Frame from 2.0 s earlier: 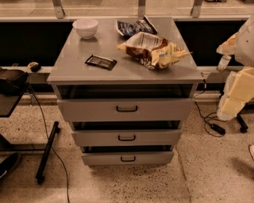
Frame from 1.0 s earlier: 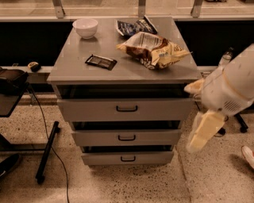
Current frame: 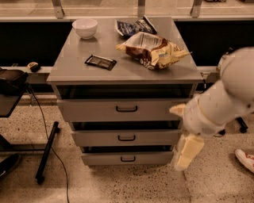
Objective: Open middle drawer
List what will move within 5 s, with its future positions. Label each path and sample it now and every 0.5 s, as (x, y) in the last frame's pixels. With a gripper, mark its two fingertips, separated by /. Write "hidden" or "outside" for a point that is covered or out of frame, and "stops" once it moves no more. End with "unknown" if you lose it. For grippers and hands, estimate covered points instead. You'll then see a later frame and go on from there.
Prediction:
robot gripper: (171, 110)/(178, 169) (168, 123)/(174, 176) (165, 135)/(170, 184) (164, 128)/(164, 173) (158, 124)/(158, 169) (155, 123)/(157, 166) (149, 119)/(156, 159) (154, 123)/(164, 159) (157, 124)/(166, 159) (155, 124)/(163, 155) (155, 127)/(161, 154)

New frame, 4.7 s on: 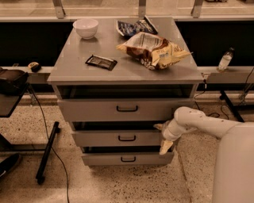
gray drawer with black handle: (127, 134) (127, 134) (127, 137) (127, 141) (127, 146) (127, 151) (127, 154) stops
robot gripper: (154, 126)/(161, 154) (155, 128)/(161, 154) (156, 133)/(161, 159) (157, 141)/(163, 167) (158, 149)/(164, 177) (160, 158)/(163, 186) (160, 155)/(163, 179) (160, 149)/(161, 160) (156, 145)/(157, 147) (150, 151)/(151, 153) (148, 158)/(149, 160)

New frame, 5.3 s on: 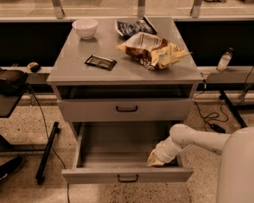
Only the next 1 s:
gray drawer with black handle: (127, 154) (127, 159) (127, 164)
robot gripper: (148, 163)/(149, 165) (148, 169)/(150, 172) (150, 179)/(152, 182)

